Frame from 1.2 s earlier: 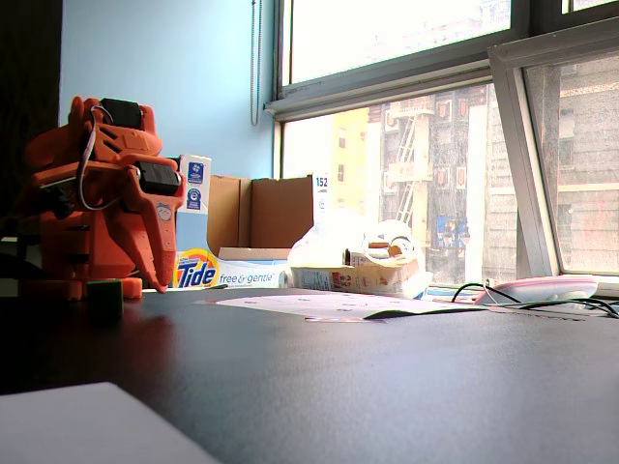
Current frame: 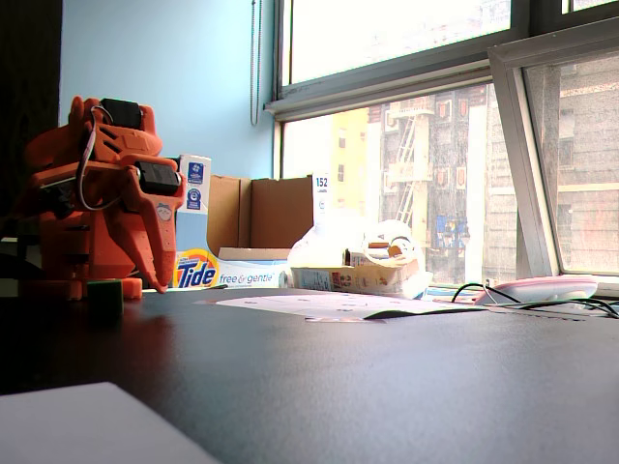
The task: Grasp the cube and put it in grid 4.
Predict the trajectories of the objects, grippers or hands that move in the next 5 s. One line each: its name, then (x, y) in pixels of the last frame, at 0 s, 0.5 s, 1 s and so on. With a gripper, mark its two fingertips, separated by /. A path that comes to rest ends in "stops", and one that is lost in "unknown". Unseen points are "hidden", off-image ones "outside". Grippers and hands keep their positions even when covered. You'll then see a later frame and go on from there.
green cube: (104, 299) (104, 299) (104, 299) (104, 299) (104, 298) (103, 298) (104, 292) (106, 281) (162, 274) (255, 269) (348, 264)
orange robot gripper: (161, 293)/(165, 288) (161, 284)/(168, 274) (160, 275)/(172, 259) (151, 269)/(165, 251) (125, 282)/(140, 274) (114, 288)/(128, 287) (109, 281)/(118, 282) (106, 269)/(110, 270) (158, 262)/(166, 263) (247, 259)/(264, 259) (337, 256)/(361, 256)

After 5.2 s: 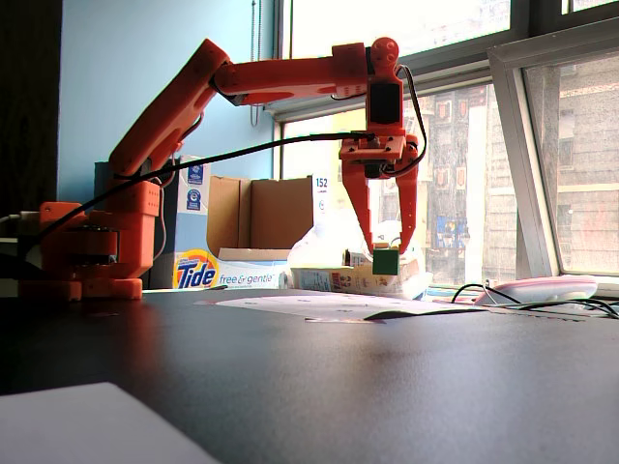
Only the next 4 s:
green cube: (385, 262) (385, 273) (385, 284) (385, 290) stops
orange robot gripper: (372, 254)/(400, 254) (374, 240)/(415, 236) (375, 227)/(429, 218) (348, 160)/(406, 136) (263, 93)/(296, 63) (195, 162)/(198, 154) (188, 264)/(191, 258) (176, 290)/(179, 284) (163, 297)/(165, 291)

